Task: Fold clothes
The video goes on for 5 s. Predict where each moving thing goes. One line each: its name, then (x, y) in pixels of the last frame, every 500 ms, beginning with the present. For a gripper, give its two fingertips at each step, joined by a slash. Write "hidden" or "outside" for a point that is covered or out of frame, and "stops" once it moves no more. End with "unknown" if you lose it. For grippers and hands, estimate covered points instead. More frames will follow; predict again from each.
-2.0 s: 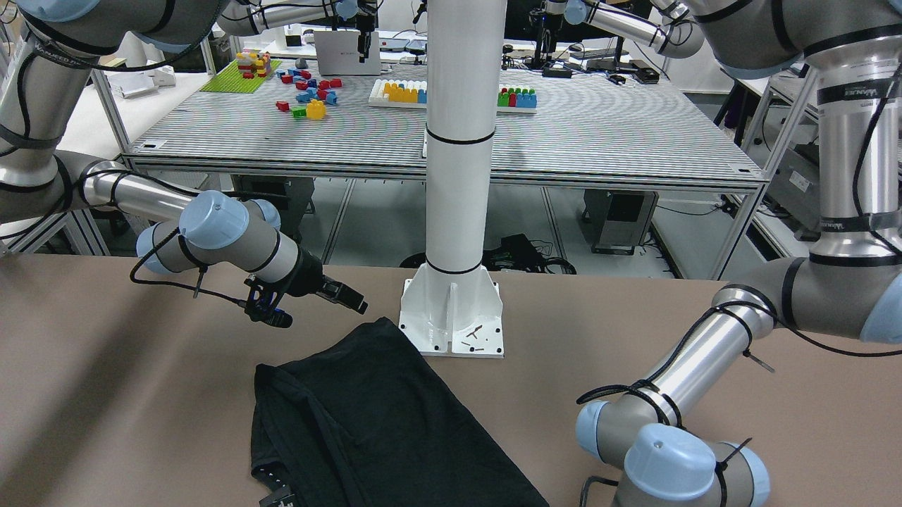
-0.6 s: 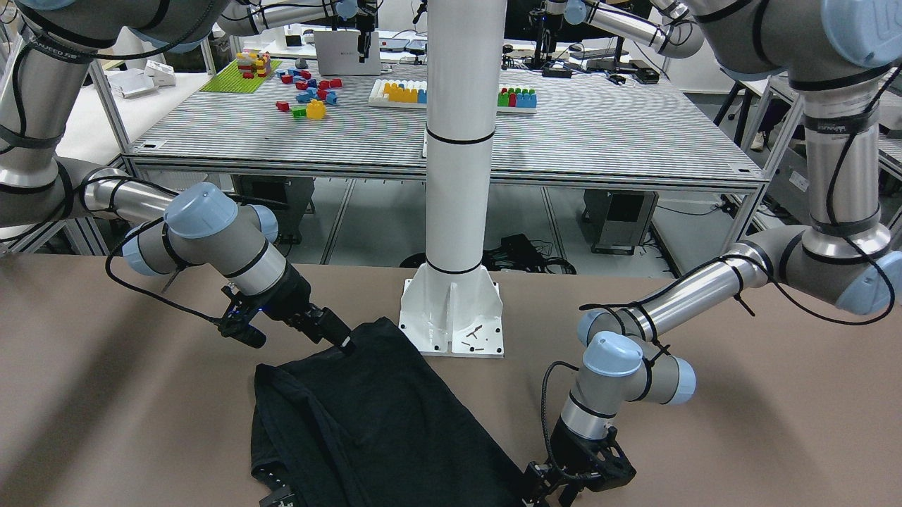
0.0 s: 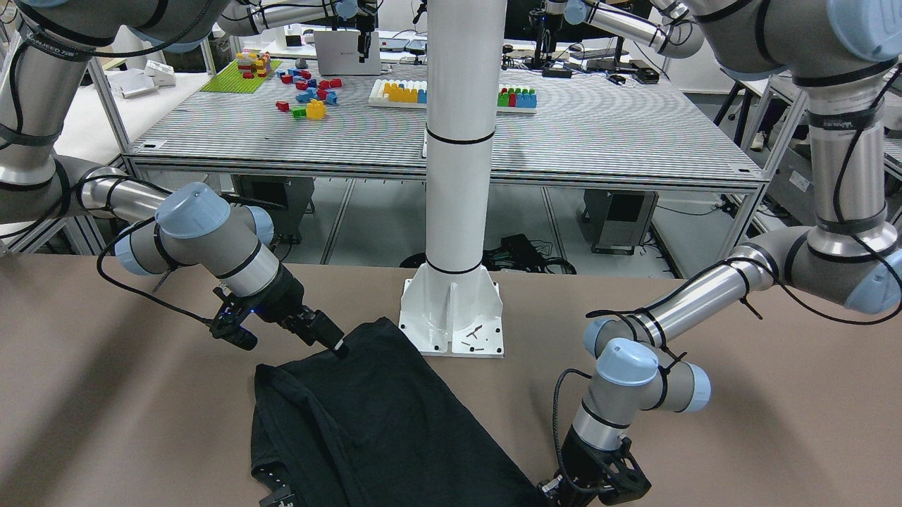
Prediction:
black shirt: (381, 437) (391, 441) (407, 452) (424, 463) stops
left gripper: (340, 355)/(345, 348) (340, 358)/(345, 350) (332, 367)/(338, 359) (323, 378)/(329, 369) (334, 391)/(352, 383) (348, 404)/(378, 398) (362, 418)/(404, 412) (371, 418)/(404, 414) (380, 414)/(397, 412) stops

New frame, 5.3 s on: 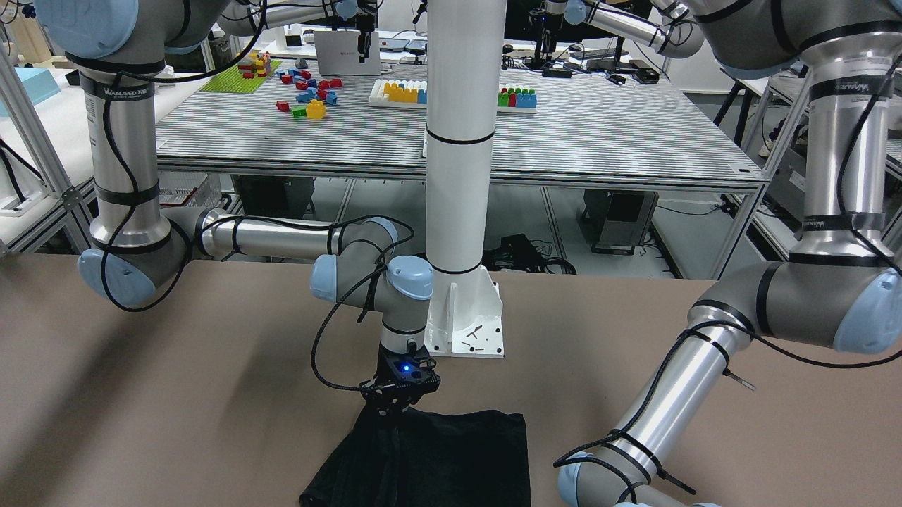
black shirt: (427, 468) (427, 468) (427, 468) (419, 463) (409, 458) (398, 452) stops
left gripper: (386, 414)/(393, 414) (386, 413)/(393, 413) (385, 411)/(392, 411) (357, 403)/(364, 403) (330, 395)/(342, 395) (314, 390)/(338, 390) (305, 401)/(335, 401) (302, 430)/(335, 430) (298, 458)/(334, 458) (278, 478)/(314, 478) (268, 495)/(302, 495)

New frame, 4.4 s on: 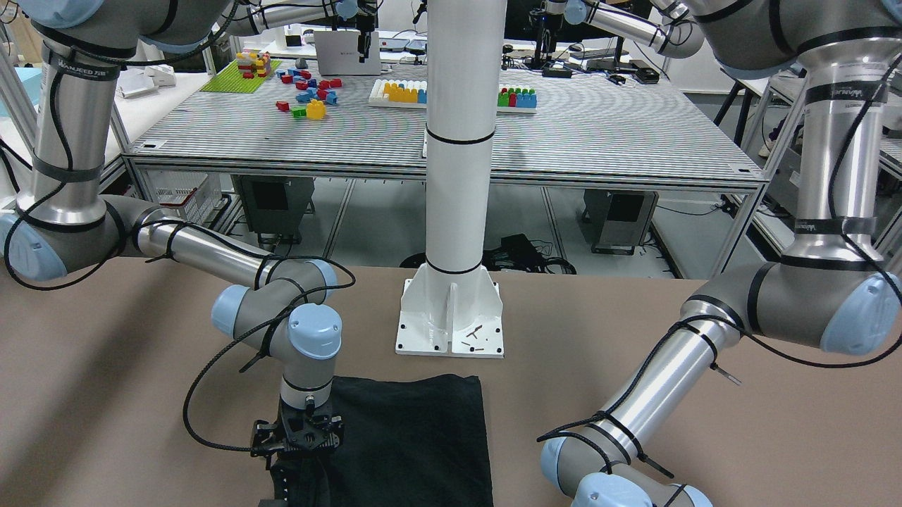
left gripper: (279, 476)/(316, 476) (270, 492)/(304, 492) outside outside outside outside outside outside (340, 412)/(351, 393) (339, 408)/(349, 392) (338, 404)/(347, 392)

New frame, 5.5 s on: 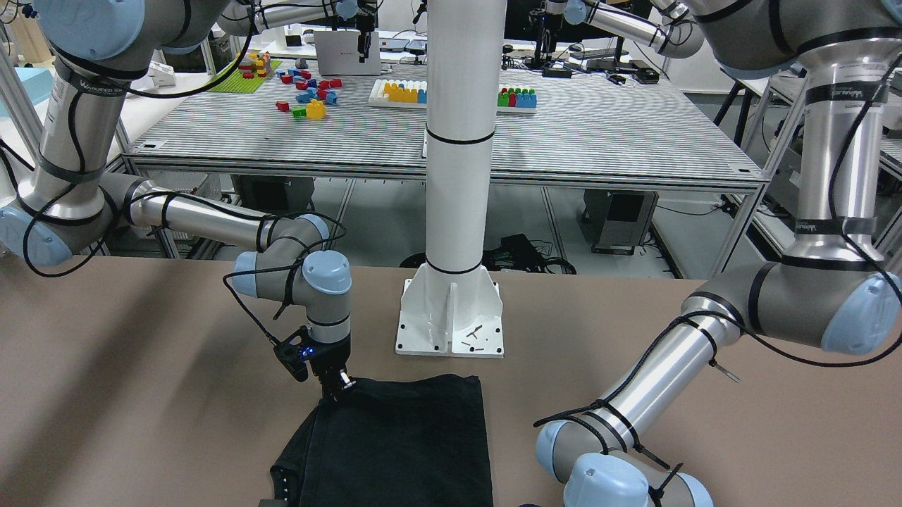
right gripper: outside outside outside outside outside outside (488, 500)/(510, 505) (481, 460)/(503, 467) (475, 420)/(496, 428) (469, 381)/(488, 389) (471, 374)/(484, 380)

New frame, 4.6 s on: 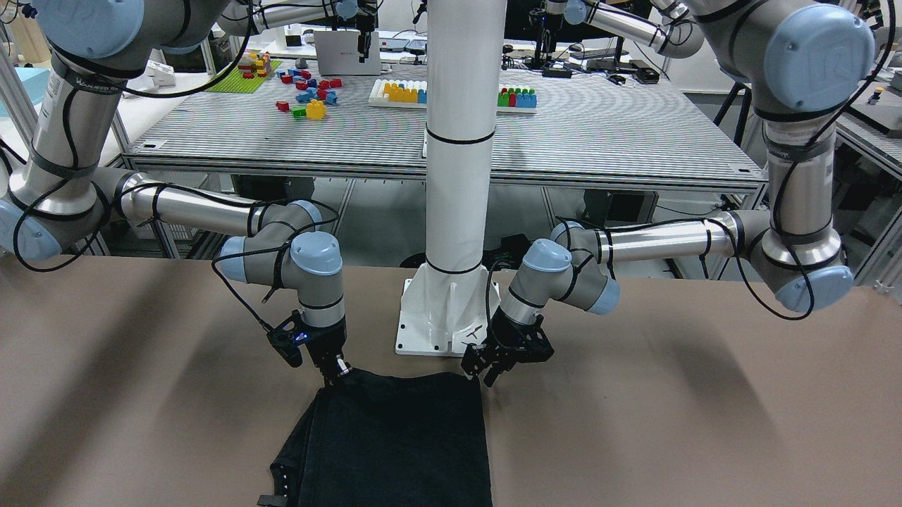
black shirt: (392, 445) (391, 444) (391, 443) (402, 436) (409, 433) (399, 454) (390, 475) (380, 496) (363, 498) (347, 500) (333, 501)
left gripper: (334, 384)/(341, 379) (334, 384)/(341, 378) (334, 382)/(341, 376) (340, 364)/(347, 358) (344, 349)/(351, 344) outside outside outside outside outside outside
right gripper: (468, 376)/(488, 384) (471, 374)/(483, 379) (476, 372)/(482, 374) (505, 369)/(511, 371) (530, 366)/(536, 369) outside outside outside outside outside outside

